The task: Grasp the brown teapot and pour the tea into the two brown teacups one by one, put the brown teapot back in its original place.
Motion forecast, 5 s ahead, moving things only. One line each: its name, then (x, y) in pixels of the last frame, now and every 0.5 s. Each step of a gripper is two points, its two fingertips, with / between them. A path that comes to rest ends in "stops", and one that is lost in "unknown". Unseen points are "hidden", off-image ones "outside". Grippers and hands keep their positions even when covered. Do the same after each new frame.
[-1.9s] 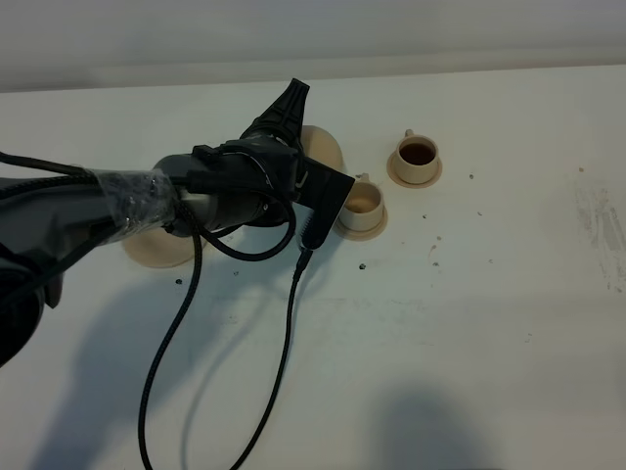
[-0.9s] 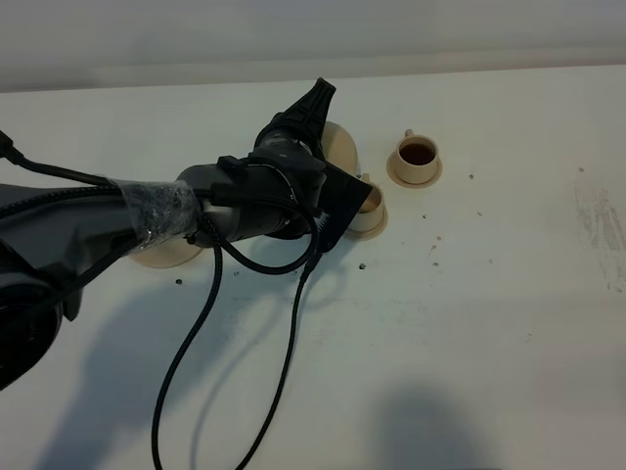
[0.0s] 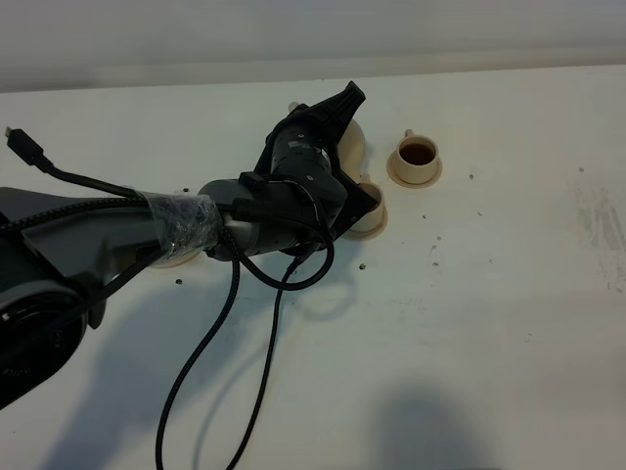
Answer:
brown teapot: (328, 148) (327, 143) (327, 142) (328, 140) (329, 137) (330, 142) (331, 150) (327, 155) (315, 134) (286, 193) (294, 241)
black robot gripper: (292, 120)/(305, 111) (294, 114)/(307, 105) (294, 113)/(307, 104) (295, 111)/(308, 102) (296, 106)/(309, 98) (296, 114)/(309, 104) (295, 124)/(308, 113) (288, 133)/(300, 122) (274, 132)/(281, 118) (245, 201)/(253, 209) (251, 250)/(262, 263)

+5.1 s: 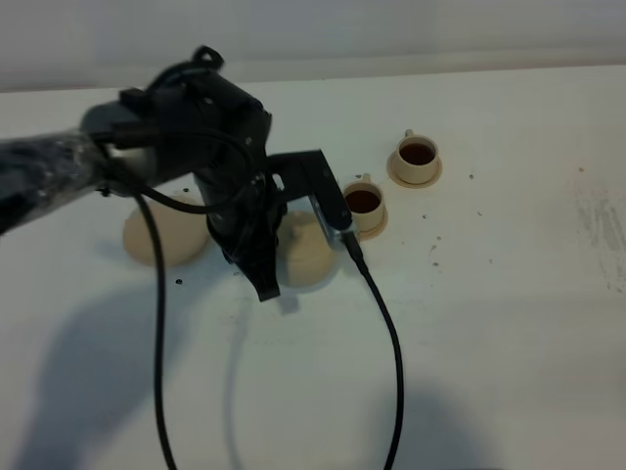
brown teapot: (297, 248) (245, 227) (160, 217) (146, 211) (157, 213) (164, 216) stops
black robot gripper: (253, 257)/(265, 269) (199, 248)/(214, 256) (118, 247)/(134, 253) (109, 244)/(126, 249) (124, 248)/(141, 253) (131, 253)/(150, 258) (101, 262)/(140, 268) (32, 315)/(96, 321) (2, 439)/(41, 432) outside outside

